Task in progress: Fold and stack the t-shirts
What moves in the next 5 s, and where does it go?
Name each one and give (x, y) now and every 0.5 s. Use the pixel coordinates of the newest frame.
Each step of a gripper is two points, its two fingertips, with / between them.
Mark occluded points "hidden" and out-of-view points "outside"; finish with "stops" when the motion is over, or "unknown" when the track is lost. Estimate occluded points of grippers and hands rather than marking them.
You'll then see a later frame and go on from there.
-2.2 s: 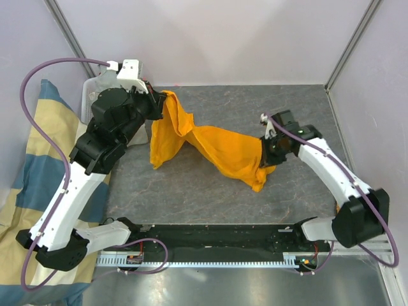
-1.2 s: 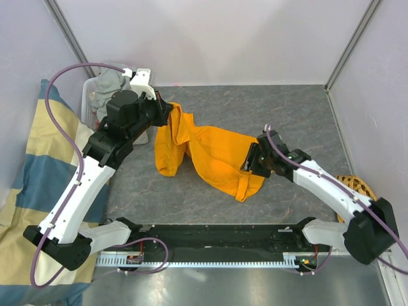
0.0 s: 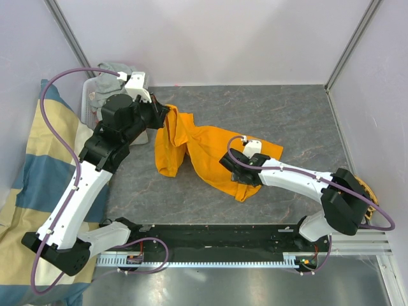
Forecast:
orange t-shirt: (212, 152) (212, 152) (212, 153) (204, 147) (186, 133) (178, 150) (184, 161) (187, 167) stops
robot's left gripper: (168, 107)/(168, 107) (167, 109)/(167, 109) (165, 111)/(165, 111) (162, 111)/(162, 111) (137, 84)/(137, 84) (126, 93)/(126, 93) (136, 105)/(136, 105) (141, 110)/(141, 110) (142, 111)/(142, 111) (144, 113)/(144, 113) (144, 114)/(144, 114)
robot's right gripper: (239, 177)/(251, 179) (239, 179)/(252, 181) (237, 179)/(248, 180) (249, 177)/(249, 177) (261, 125)/(261, 125) (237, 159)/(237, 159) (219, 202)/(219, 202) (204, 196)/(215, 188) (211, 175)/(228, 166) (221, 188)/(236, 179) (222, 190)/(235, 182)

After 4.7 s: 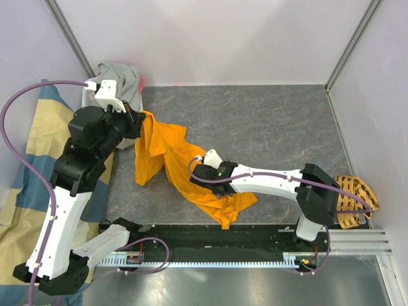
robot's right gripper: (224, 189)/(237, 180) (220, 191)/(232, 183) (226, 194)/(226, 194) (225, 175)/(225, 175) (236, 182)/(236, 182) (227, 207)/(240, 197) (219, 200)/(231, 188) (224, 188)/(236, 177) (229, 183)/(241, 173) (227, 186)/(237, 178) (231, 188)/(236, 184)

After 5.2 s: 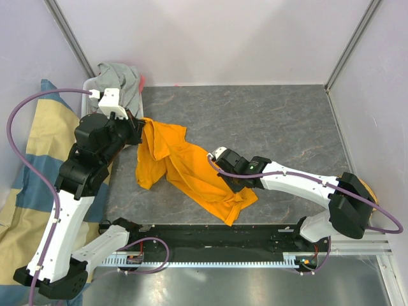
orange t-shirt: (188, 168) (190, 161) (186, 134) (196, 127) (214, 147) (212, 166) (219, 137) (228, 71) (226, 101) (224, 131) (225, 144)
robot's left gripper: (144, 120)/(144, 120) (142, 110)/(142, 110) (120, 68)/(120, 68) (109, 55)/(109, 55) (136, 106)/(136, 106) (143, 111)/(143, 111) (181, 60)/(181, 60) (152, 71)/(152, 71) (161, 160)/(161, 160) (159, 160)/(159, 160) (164, 155)/(164, 155)
robot's right gripper: (233, 186)/(233, 186) (244, 159)/(244, 159) (293, 114)/(293, 114) (306, 81)/(306, 81) (289, 105)/(289, 105) (281, 125)/(281, 125) (286, 71)/(286, 71) (299, 84)/(299, 84) (290, 154)/(290, 154) (295, 160)/(295, 160) (298, 174)/(298, 174)

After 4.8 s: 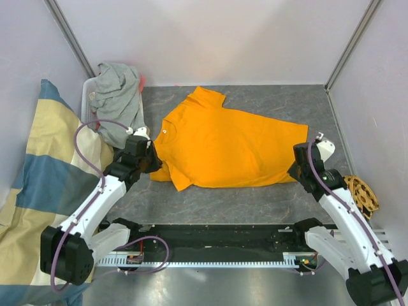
orange t-shirt: (224, 145) (226, 142) (228, 140) (230, 140) stops
robot's left gripper: (161, 162)/(161, 162) (169, 142)/(169, 142) (172, 136)/(172, 136) (176, 125)/(176, 125) (176, 119)/(176, 119) (176, 121)/(176, 121) (167, 118)/(186, 114) (155, 146)/(174, 141) (156, 155)/(174, 148) stops
robot's right gripper: (294, 169)/(294, 169) (304, 178)/(304, 178) (310, 181)/(310, 181) (307, 180)/(307, 180) (303, 180)/(303, 180) (299, 176)/(306, 183) (296, 169)/(314, 184) (284, 163)/(304, 174) (259, 165)/(279, 171) (260, 172)/(280, 178) (261, 172)/(281, 178)

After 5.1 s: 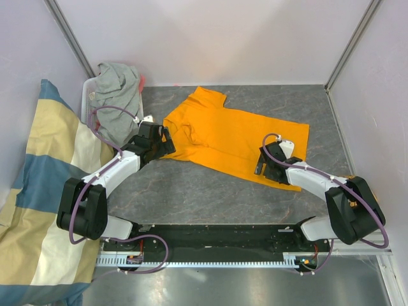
orange t-shirt: (232, 140) (237, 144) (240, 146) (240, 146) (239, 146) (238, 147) (237, 149) stops
robot's left gripper: (154, 154)/(172, 148) (152, 153)/(171, 147) (156, 160)/(171, 154) (162, 157)/(169, 154) (165, 157)/(165, 157) (161, 149)/(161, 149) (156, 165)/(160, 163) (145, 160)/(163, 152) (146, 160)/(164, 151) (145, 163)/(164, 154) (145, 164)/(164, 155)
robot's right gripper: (261, 172)/(281, 179) (265, 176)/(284, 184) (268, 181)/(287, 189) (267, 181)/(287, 189) (267, 181)/(287, 189) (268, 180)/(287, 190) (271, 184)/(290, 194) (271, 164)/(291, 174) (226, 160)/(245, 155) (200, 149)/(212, 139) (190, 157)/(200, 147)

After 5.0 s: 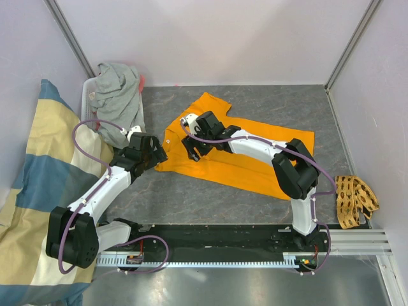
robot's left gripper: (145, 164)/(164, 155) (145, 165)/(164, 156) (145, 165)/(163, 157) (145, 165)/(163, 157) (145, 166)/(163, 157) (145, 166)/(163, 157) (145, 168)/(164, 159) (147, 168)/(166, 160) (152, 166)/(170, 158) stops
robot's right gripper: (190, 157)/(200, 147) (192, 159)/(201, 150) (196, 157)/(199, 154) (199, 154)/(200, 153) (205, 150)/(206, 150) (211, 149)/(213, 148) (217, 148)/(226, 147) (226, 140)/(241, 140) (255, 154)/(272, 156) (256, 171)/(273, 173) (258, 184)/(274, 187)

